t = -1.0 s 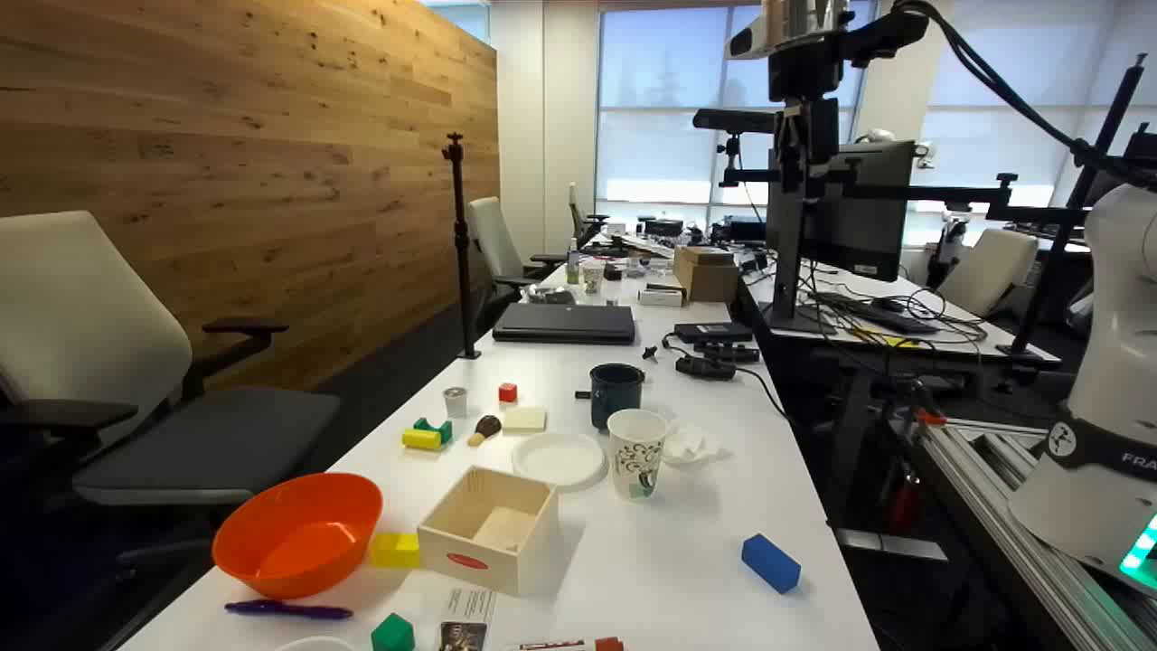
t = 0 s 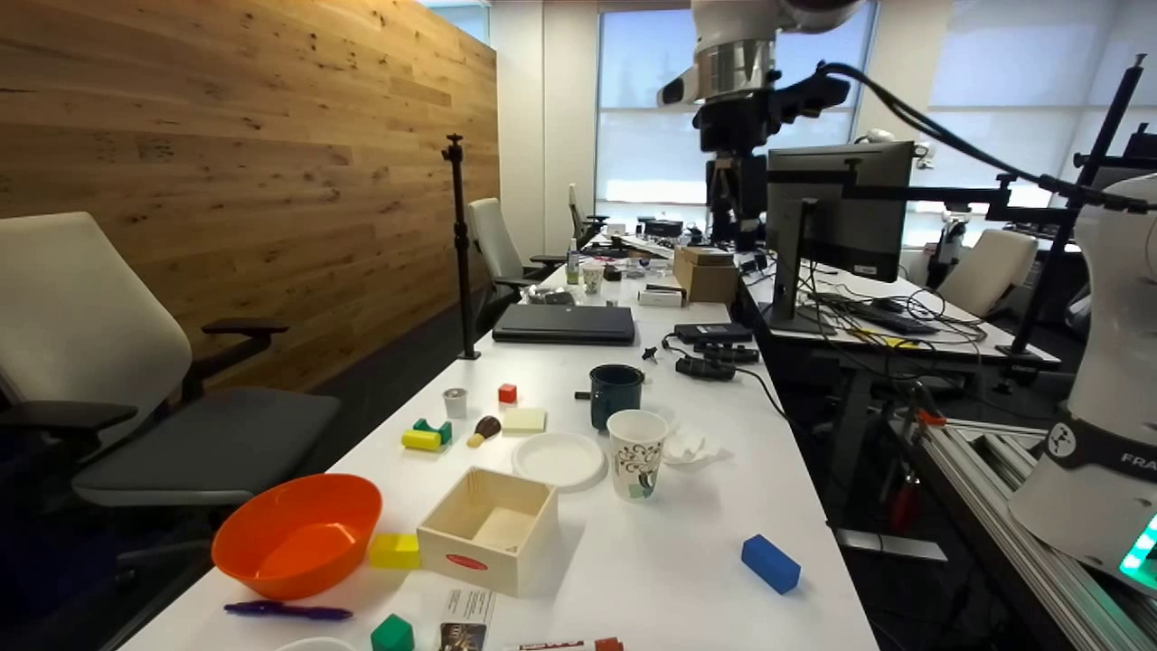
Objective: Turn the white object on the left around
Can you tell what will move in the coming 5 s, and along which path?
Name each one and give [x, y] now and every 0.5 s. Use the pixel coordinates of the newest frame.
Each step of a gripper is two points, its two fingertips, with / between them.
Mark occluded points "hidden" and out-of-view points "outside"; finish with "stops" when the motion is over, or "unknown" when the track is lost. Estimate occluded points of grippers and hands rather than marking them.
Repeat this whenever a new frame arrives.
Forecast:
gripper: [724, 238]/[745, 249] [626, 330]/[651, 350] [553, 408]/[574, 433] [541, 416]/[560, 440] [458, 525]/[476, 553] [428, 622]/outside outside outside outside outside outside

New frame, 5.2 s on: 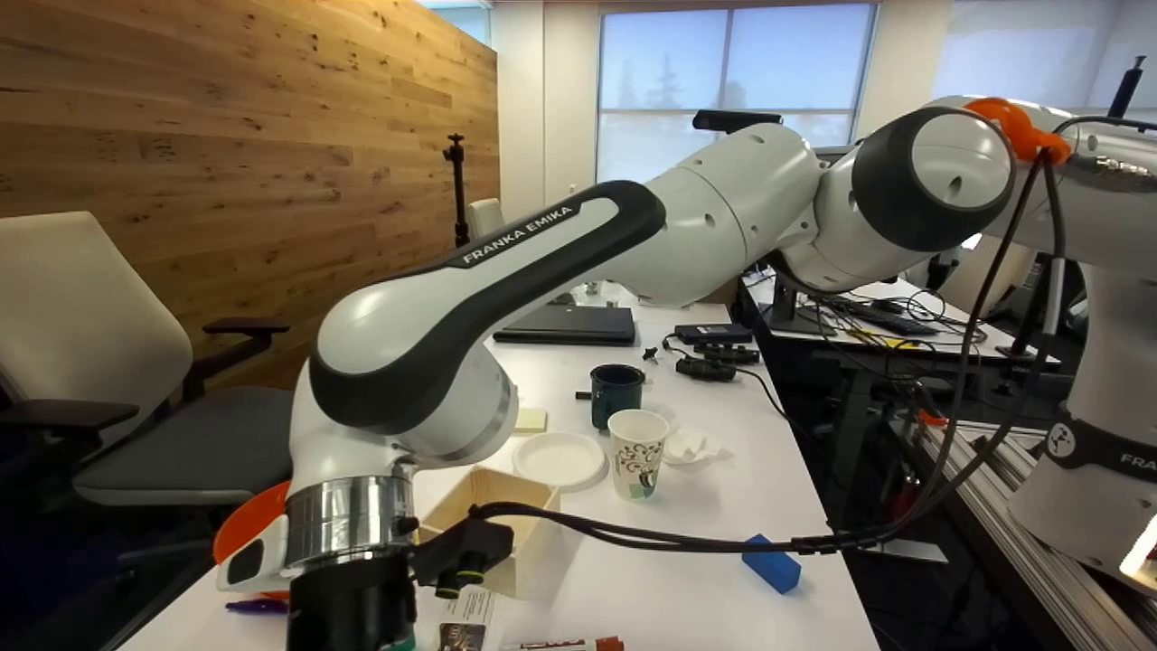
gripper: outside outside outside outside outside outside outside [310, 528]/[341, 603] [371, 415]/[361, 472] [429, 339]/[403, 392] [437, 298]/[416, 331]

